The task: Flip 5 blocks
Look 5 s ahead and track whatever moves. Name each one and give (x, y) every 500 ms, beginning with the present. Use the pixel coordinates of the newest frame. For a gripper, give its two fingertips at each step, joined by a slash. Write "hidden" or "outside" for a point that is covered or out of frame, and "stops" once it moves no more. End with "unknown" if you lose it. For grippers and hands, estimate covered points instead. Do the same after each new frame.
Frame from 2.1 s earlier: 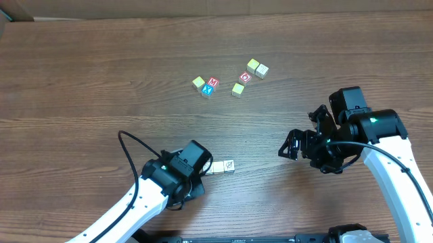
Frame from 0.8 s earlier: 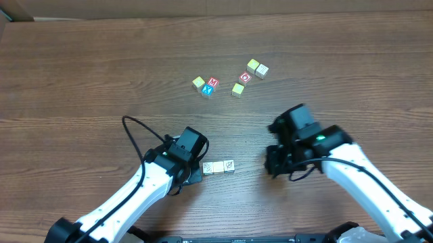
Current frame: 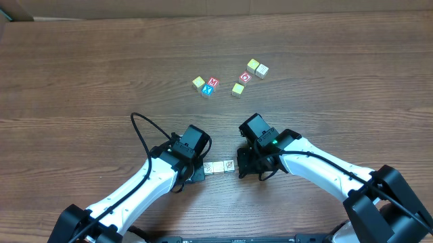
robot's left gripper: (190, 172)/(190, 172) (194, 169)/(194, 169) (196, 170)/(196, 170) (198, 171)/(198, 171) (201, 170)/(201, 170) (201, 170)/(201, 170) (202, 169)/(202, 169) (202, 169)/(202, 169) (203, 168)/(203, 168) stops
robot's right gripper: (248, 173)/(248, 173) (244, 170)/(244, 170) (242, 169)/(242, 169) (242, 172)/(242, 172) (242, 172)/(242, 172) (241, 173)/(241, 173) (242, 175)/(242, 175) (242, 178)/(242, 178) stops

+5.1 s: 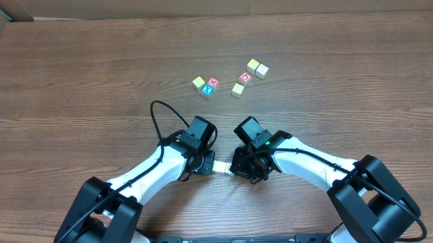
robot's left gripper: (204, 165)/(204, 165) (204, 164)/(204, 164) (204, 163)/(204, 163) (205, 160)/(205, 160) (206, 158)/(206, 158) (206, 156)/(207, 156) (207, 153)/(208, 153) (207, 154)/(207, 154) (206, 155)/(207, 155) (204, 155)/(204, 156) (196, 156)/(196, 156)
robot's right gripper: (242, 180)/(242, 180) (241, 182)/(241, 182) (239, 183)/(240, 183) (239, 184)/(239, 184) (235, 189)/(235, 189) (234, 189)/(234, 189) (234, 190)/(234, 190) (239, 192)/(239, 192) (240, 183)/(240, 184) stops

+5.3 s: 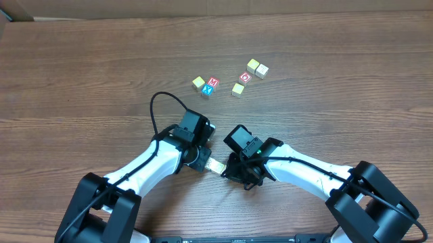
robot's left gripper: (200, 158)/(200, 158) (204, 160)/(204, 160) (204, 160)/(204, 160) (204, 160)/(204, 160) (207, 159)/(207, 159) stops
robot's right gripper: (240, 183)/(240, 183) (240, 183)/(240, 183) (239, 183)/(239, 183) (237, 186)/(237, 186) (237, 187)/(237, 187) (236, 190)/(236, 190) stops

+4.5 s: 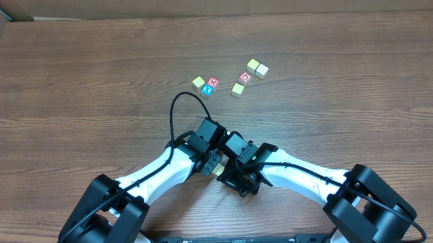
white block with leaf drawing: (227, 177) (227, 177) (227, 178) (227, 178) (227, 178) (227, 178) (226, 180) (224, 183) (222, 185) stops
robot's left gripper: (208, 157)/(208, 157) (209, 157)/(209, 157) (210, 159)/(210, 159) (210, 161)/(210, 161) (210, 161)/(210, 161) (210, 160)/(210, 160) (212, 157)/(212, 157) (215, 156)/(215, 156) (217, 156)/(217, 156) stops
robot's right gripper: (234, 192)/(234, 192) (234, 192)/(234, 192) (234, 192)/(234, 192) (234, 192)/(234, 192) (234, 192)/(234, 192) (234, 193)/(234, 193) (233, 195)/(233, 195) (228, 202)/(228, 202) (225, 204)/(225, 204) stops

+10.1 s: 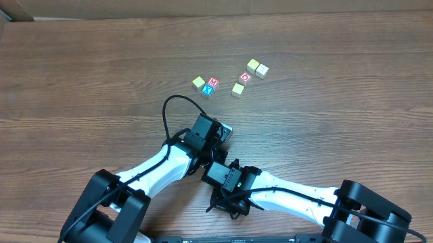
robot's left gripper: (221, 159)/(221, 159) (221, 159)/(221, 159) (221, 157)/(222, 157) (222, 156)/(222, 156) (222, 156)/(222, 156) (222, 156)/(222, 156) (221, 154)/(221, 154) (214, 147)/(214, 147) (180, 141)/(180, 141) (140, 137)/(140, 137) (101, 141)/(101, 141)
robot's right gripper: (226, 210)/(226, 210) (226, 210)/(226, 210) (226, 210)/(226, 210) (226, 209)/(226, 209) (227, 210)/(227, 210) (227, 214)/(227, 214) (230, 216)/(230, 216) (233, 218)/(233, 218) (253, 198)/(253, 198) (308, 164)/(308, 164) (330, 105)/(333, 107)

